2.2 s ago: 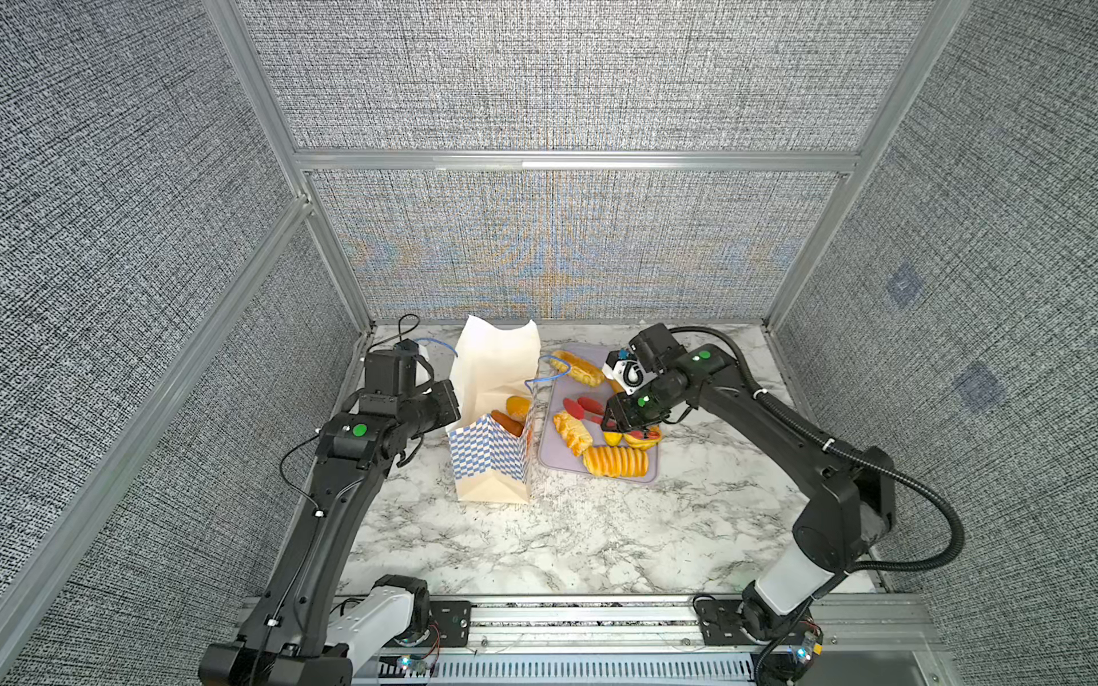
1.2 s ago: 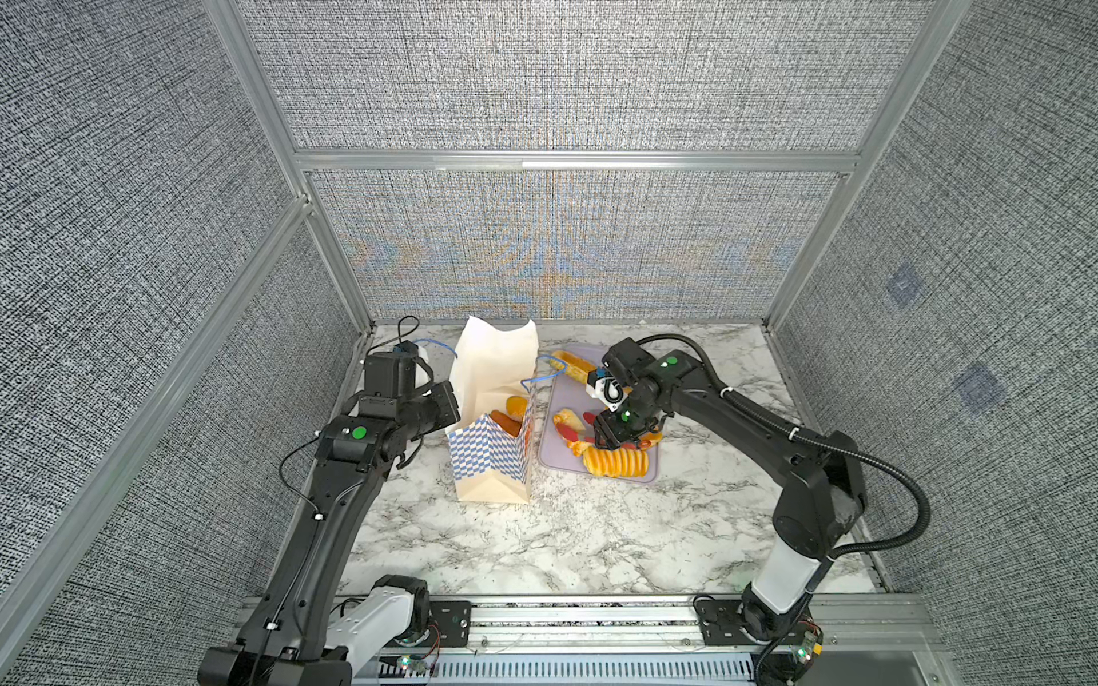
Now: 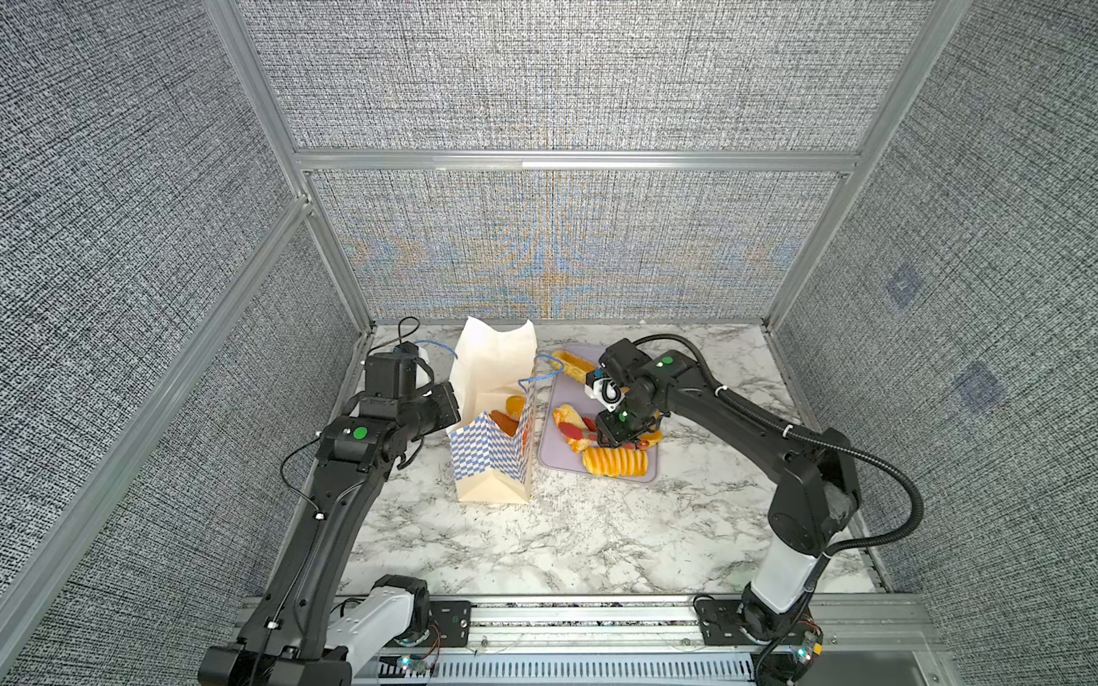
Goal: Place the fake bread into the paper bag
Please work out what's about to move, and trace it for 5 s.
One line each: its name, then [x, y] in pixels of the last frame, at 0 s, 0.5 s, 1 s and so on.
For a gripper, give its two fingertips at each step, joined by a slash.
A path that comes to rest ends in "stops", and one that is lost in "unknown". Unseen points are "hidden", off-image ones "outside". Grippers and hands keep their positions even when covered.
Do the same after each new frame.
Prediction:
red tongs: [604, 434] [610, 423] [624, 403] [631, 381] [623, 360] [609, 343] [575, 346] [556, 363] [554, 378] stops
pale striped bread: [573, 427] [575, 410] [592, 384] [595, 357] [582, 329] [561, 307] [521, 316] [501, 341] [502, 363] hidden hidden
robot's right gripper: [600, 444]/[615, 436] [605, 430]/[620, 423] [621, 410]/[636, 408] [626, 387]/[640, 388] [619, 367]/[630, 369] [606, 350]/[615, 352] [578, 354]/[586, 354] [558, 374]/[569, 371] [555, 391]/[569, 385] stops

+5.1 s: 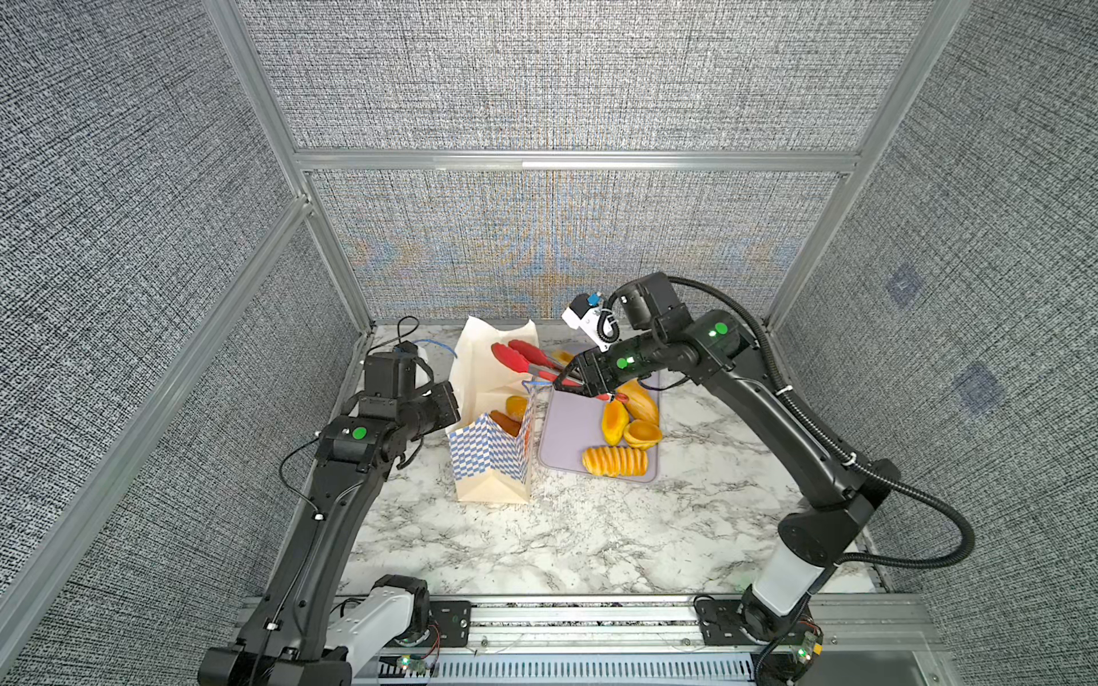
red tongs: [559, 372] [580, 360] [607, 353] [639, 366] [651, 390] [654, 405] [654, 418] [654, 425] stops
robot's right gripper: [555, 385]/[571, 378] [572, 368]/[590, 361] [596, 358]/[615, 354] [626, 372]/[646, 372] [639, 398]/[659, 399] [642, 409]/[661, 409] [643, 424]/[661, 425] [644, 430]/[661, 431] stops

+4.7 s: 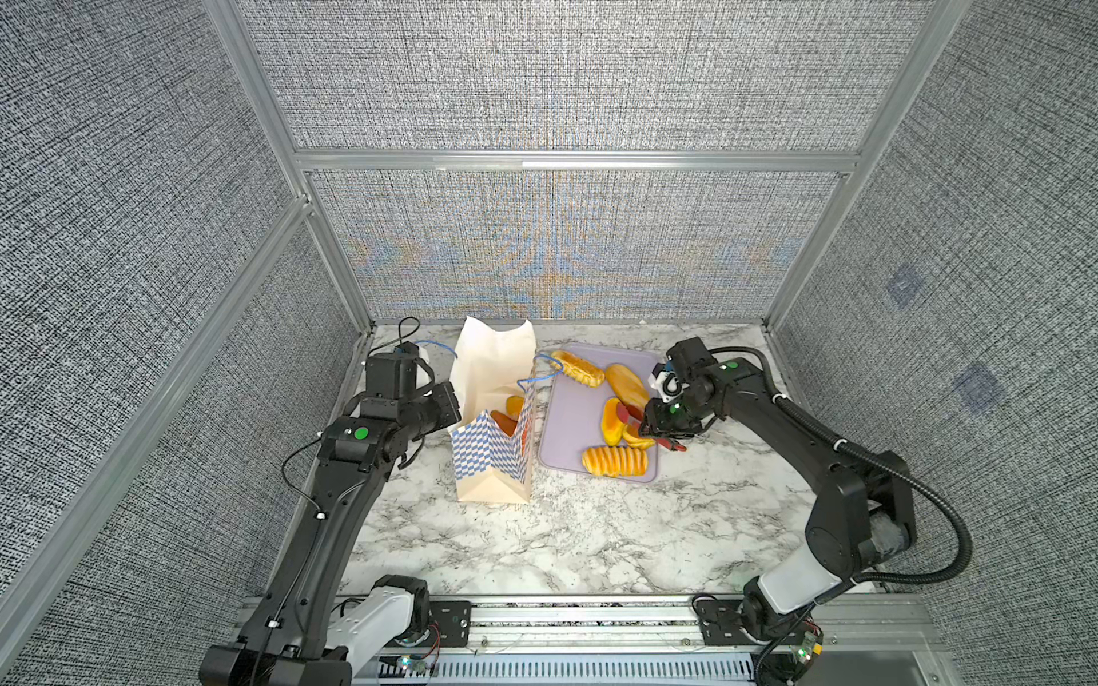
red tongs: [650, 429] [647, 424] [643, 415] [645, 408] [649, 397] [650, 384] [646, 363] [639, 339] [613, 342] [583, 349] [556, 357]
oval yellow bread: [612, 422] [607, 420] [600, 410] [599, 400] [599, 382] [595, 365] [587, 341] [578, 312] [550, 320] [519, 333] [491, 346]
robot's right gripper: [640, 434]/[657, 435] [638, 430]/[651, 431] [637, 421]/[648, 422] [639, 414]/[649, 415] [642, 402]/[652, 403] [644, 389]/[653, 390] [643, 369]/[651, 370] [635, 345]/[643, 347] [603, 336]/[610, 338] [570, 344]/[577, 344] [559, 367]/[567, 366]

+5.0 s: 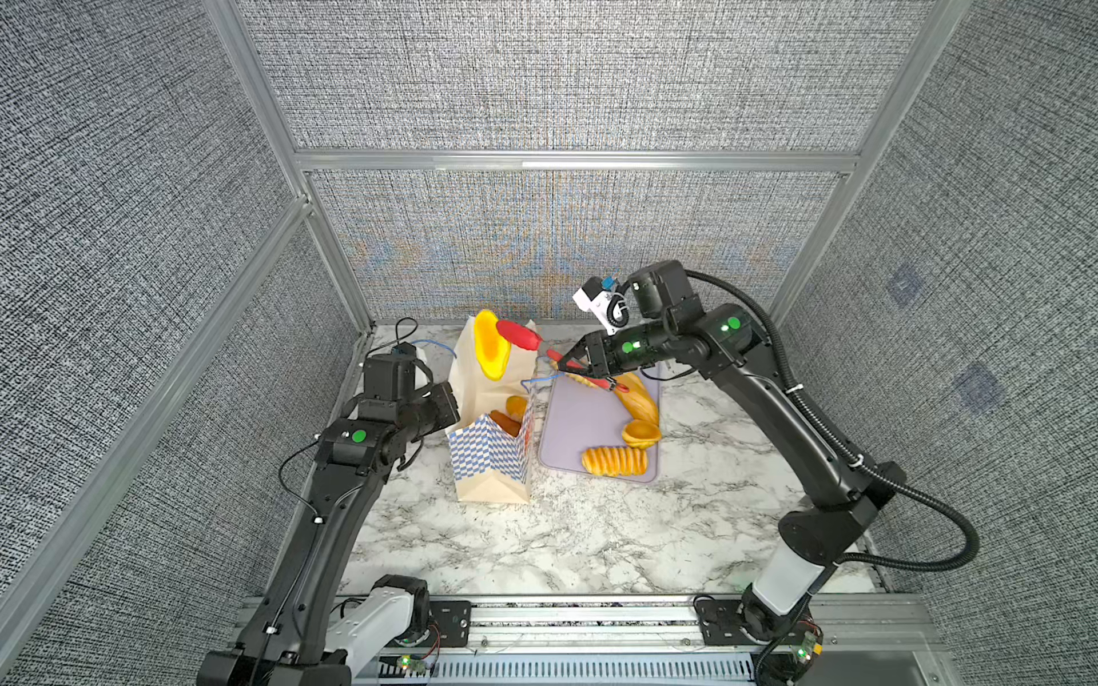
red tongs: [556, 355] [560, 370] [568, 376] [568, 373] [570, 365] [595, 345] [631, 354] [659, 392] [674, 420] [690, 446] [686, 457]
oval yellow bread: [491, 345] [495, 363] [503, 369] [499, 420] hidden hidden hidden hidden hidden hidden hidden
robot's right gripper: [560, 366]/[568, 365] [561, 380]/[569, 378] [562, 384]/[573, 382] [560, 384]/[575, 380] [561, 375]/[575, 371] [582, 353]/[598, 349] [619, 357]/[636, 356] [646, 397]/[662, 399] [660, 422]/[675, 427] [677, 446]/[691, 455] [672, 460]/[686, 471]

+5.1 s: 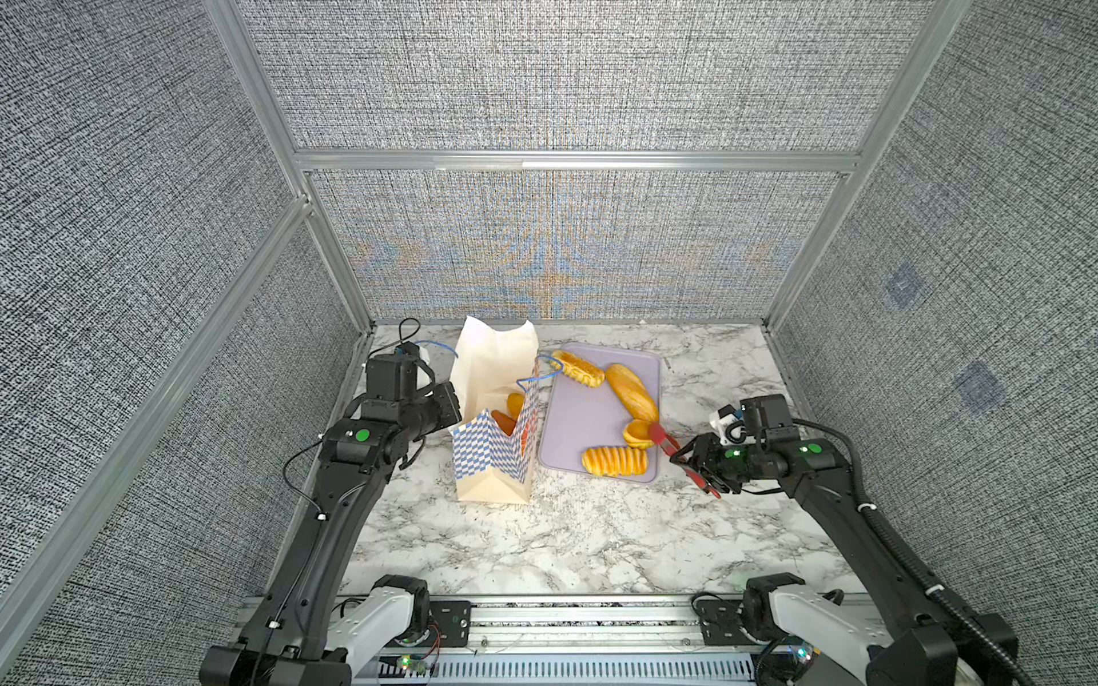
red tongs: [684, 460] [684, 460] [681, 459] [677, 458] [671, 458] [673, 463] [673, 457] [672, 450] [667, 440] [669, 428] [672, 409]
round tart bread: [642, 434] [642, 434] [641, 433] [640, 433] [638, 432] [633, 430] [628, 428] [624, 421] [616, 407] [616, 391] [616, 368]
robot's right gripper: [671, 460]/[686, 472] [672, 460]/[687, 473] [670, 465]/[686, 479] [665, 460]/[680, 476] [660, 456]/[675, 472] [662, 462]/[673, 474] [665, 461]/[672, 468] [664, 454]/[671, 460] [659, 444]/[666, 449] [660, 433]/[668, 437] [666, 415]/[673, 418]

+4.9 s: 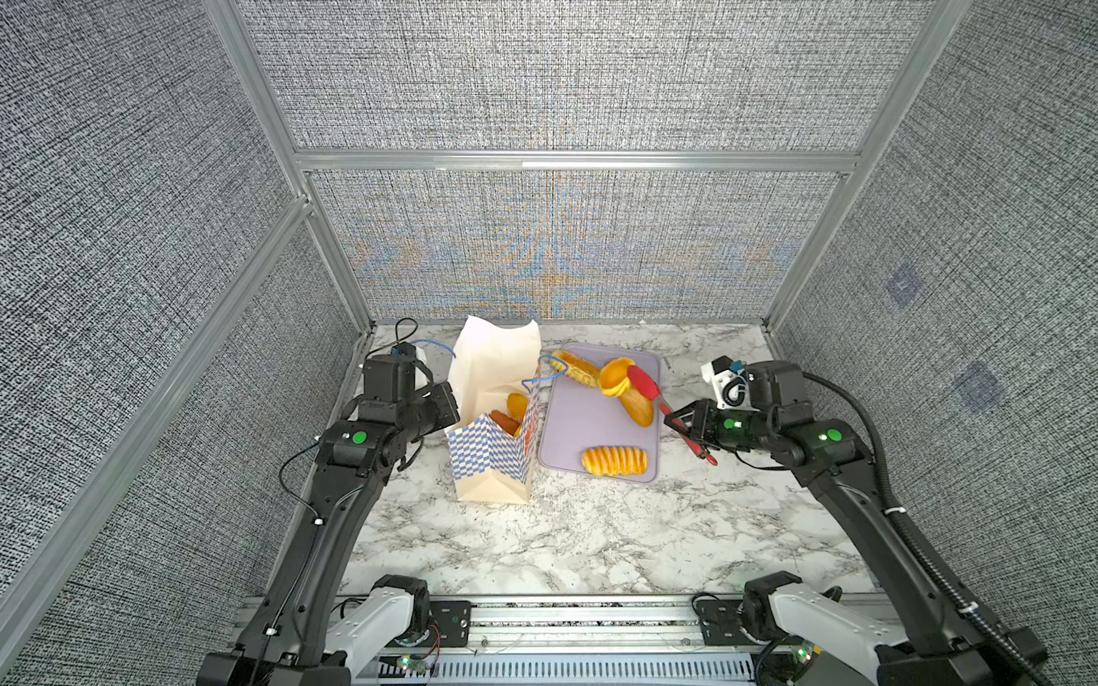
red tongs: [673, 417] [671, 388] [633, 367] [592, 352] [561, 358] [551, 369] [556, 381] [561, 386] [565, 388] [565, 381] [570, 368]
round tart bread: [618, 377] [611, 341] [562, 324] [513, 314] [482, 328] [477, 345] [486, 358] [493, 363] [505, 376] [508, 401] [489, 401]
robot's right gripper: [665, 420]/[673, 423] [664, 392]/[671, 394] [633, 365]/[639, 365] [589, 363]/[595, 362] [560, 369]/[566, 367] [550, 380]/[556, 378] [555, 391]/[562, 390] [559, 396]/[566, 394] [558, 397]/[570, 395] [556, 393]/[571, 390] [558, 379]/[573, 375]

